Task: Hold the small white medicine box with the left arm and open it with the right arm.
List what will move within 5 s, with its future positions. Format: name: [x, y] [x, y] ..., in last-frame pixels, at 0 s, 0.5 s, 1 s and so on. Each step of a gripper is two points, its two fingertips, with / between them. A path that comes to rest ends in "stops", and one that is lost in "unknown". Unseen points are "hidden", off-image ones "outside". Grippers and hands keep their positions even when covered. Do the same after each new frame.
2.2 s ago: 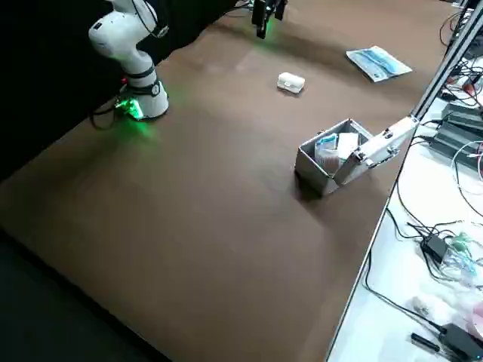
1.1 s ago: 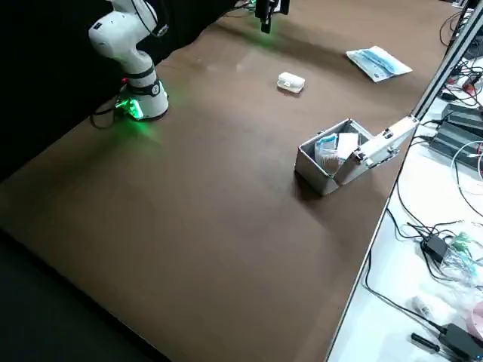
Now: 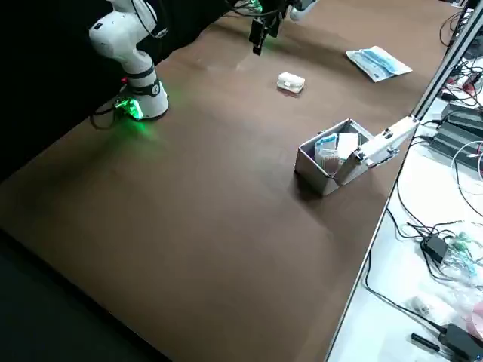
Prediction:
left gripper: [257, 54]/[273, 37] [261, 67]/[274, 53] [266, 80]/[275, 69] [271, 83]/[278, 74] [276, 85]/[282, 77] [281, 86]/[286, 81] [281, 92]/[285, 87] stops
right gripper: outside outside [368, 0]/[380, 6] [359, 10]/[372, 18] [349, 22]/[364, 31] [339, 34]/[355, 45] [327, 46]/[343, 58] [316, 56]/[332, 70] [306, 64]/[322, 78] [296, 73]/[312, 87] [292, 76]/[308, 88]

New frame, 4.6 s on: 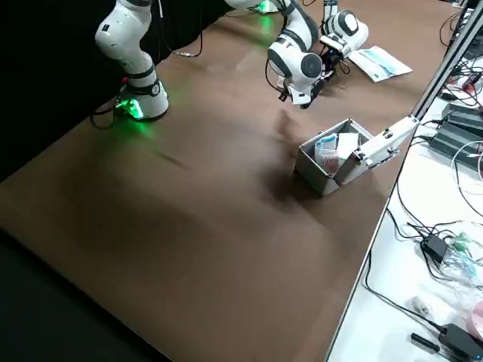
left gripper: [282, 94]/[286, 90] [283, 93]/[287, 90] [284, 93]/[287, 90] [285, 92]/[288, 90] [285, 91]/[288, 89] [286, 89]/[289, 87] [287, 87]/[290, 85] [288, 84]/[291, 82] [289, 81]/[292, 79] [290, 78]/[293, 76] [291, 76]/[294, 74]

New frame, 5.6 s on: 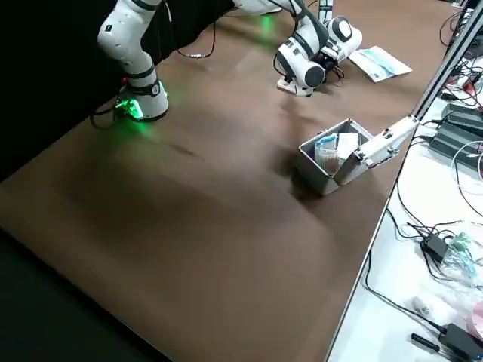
left gripper: [292, 74]/[295, 72] [292, 74]/[295, 72] [293, 73]/[296, 71] [293, 72]/[296, 69] [293, 70]/[296, 68] [293, 70]/[296, 68] [294, 73]/[297, 70] [297, 74]/[300, 72] [300, 74]/[303, 72] [304, 72]/[307, 69] [307, 69]/[310, 67]
right gripper: [285, 78]/[302, 87] [285, 77]/[303, 88] [292, 75]/[309, 90] [306, 67]/[322, 83] [325, 52]/[340, 68] [342, 39]/[356, 55] [354, 29]/[366, 45] [367, 18]/[377, 32] [375, 11]/[383, 23] outside outside

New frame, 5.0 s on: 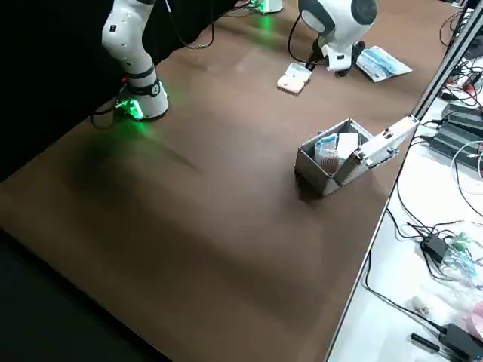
left gripper: [307, 69]/[310, 67] [305, 64]/[308, 61] [302, 59]/[306, 55] [301, 52]/[305, 48] [301, 45]/[305, 40] [300, 39]/[306, 33] [296, 41]/[308, 29] [291, 42]/[309, 26] [284, 41]/[305, 23] [271, 37]/[294, 19] [270, 35]/[292, 17]

